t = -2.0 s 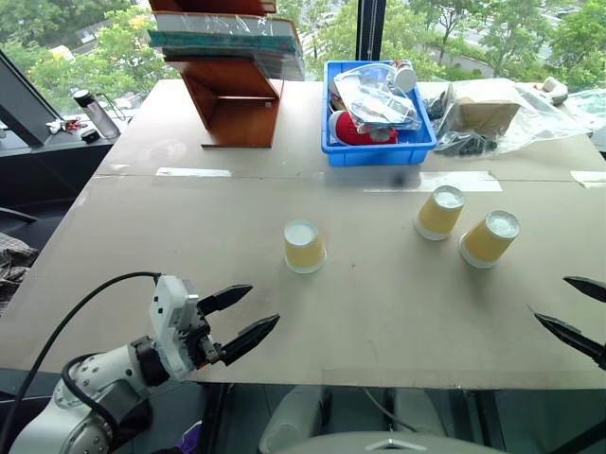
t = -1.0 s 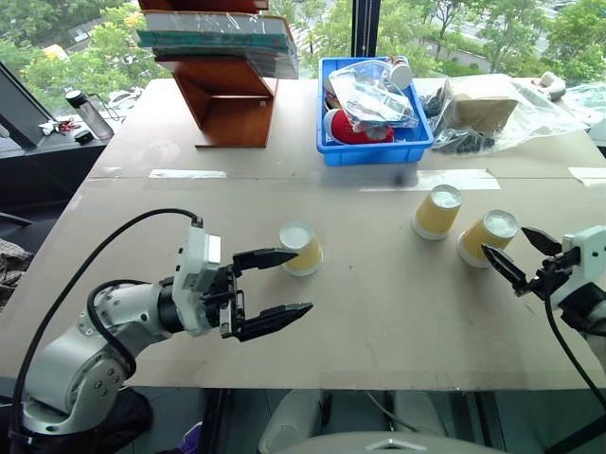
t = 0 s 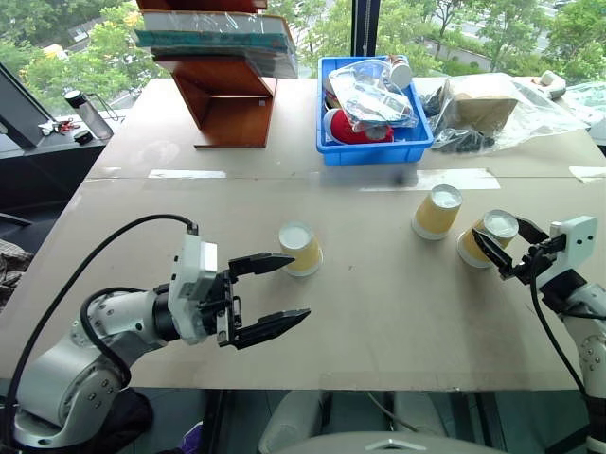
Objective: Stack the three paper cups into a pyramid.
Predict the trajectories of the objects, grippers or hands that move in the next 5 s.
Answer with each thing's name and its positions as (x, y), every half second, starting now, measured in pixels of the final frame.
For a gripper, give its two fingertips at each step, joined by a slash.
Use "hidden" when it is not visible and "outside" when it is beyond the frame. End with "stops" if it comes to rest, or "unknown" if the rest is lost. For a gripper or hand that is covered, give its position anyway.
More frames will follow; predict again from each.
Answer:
yellow paper cup: (488, 239) (490, 239) (437, 270) (422, 270) (407, 269) (395, 269) stops
yellow paper cup: (301, 250) (301, 250) (301, 250) (301, 250) (301, 250) (301, 250) (301, 250) (301, 249) (307, 248) (342, 259) (352, 267)
left gripper: (295, 258)/(311, 310) (294, 259)/(310, 311) (287, 263)/(301, 313) (282, 268)/(297, 317) (277, 272)/(292, 322) (273, 275)/(289, 324) (269, 239)/(290, 273) (290, 219)/(311, 249) (299, 222)/(320, 247) (335, 230)/(353, 262) (348, 239)/(364, 272)
right gripper: (508, 216)/(472, 229) (510, 218)/(479, 229) (454, 242)/(426, 271) (436, 240)/(409, 274) (417, 239)/(391, 276) (404, 239)/(378, 279) (443, 248)/(423, 302) (461, 264)/(440, 321) (466, 270)/(443, 327) (467, 271)/(443, 328) (477, 266)/(450, 323)

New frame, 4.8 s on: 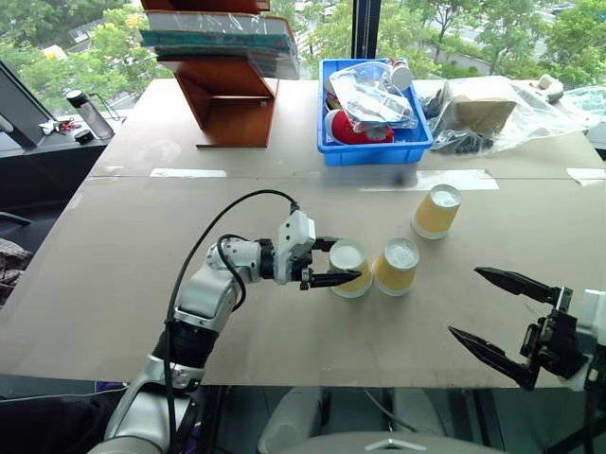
yellow paper cup: (437, 213) (437, 213) (432, 210) (431, 209) (429, 207) (423, 200) (417, 190) (401, 202) (384, 221) (378, 232) (379, 236)
left gripper: (347, 240)/(362, 273) (351, 237)/(366, 270) (324, 239)/(335, 277) (301, 244)/(314, 287) (284, 250)/(302, 297) (276, 248)/(294, 296) (273, 242)/(288, 290) (263, 237)/(277, 287) (247, 242)/(252, 295) (242, 246)/(245, 299) (245, 248)/(248, 300)
right gripper: (473, 269)/(448, 326) (483, 263)/(454, 319) (487, 216)/(450, 255) (476, 188)/(438, 212) (456, 179)/(421, 197) (445, 170)/(410, 192) (439, 157)/(404, 188) (416, 165)/(389, 208) (391, 186)/(372, 230) (379, 197)/(366, 244) (376, 199)/(370, 252)

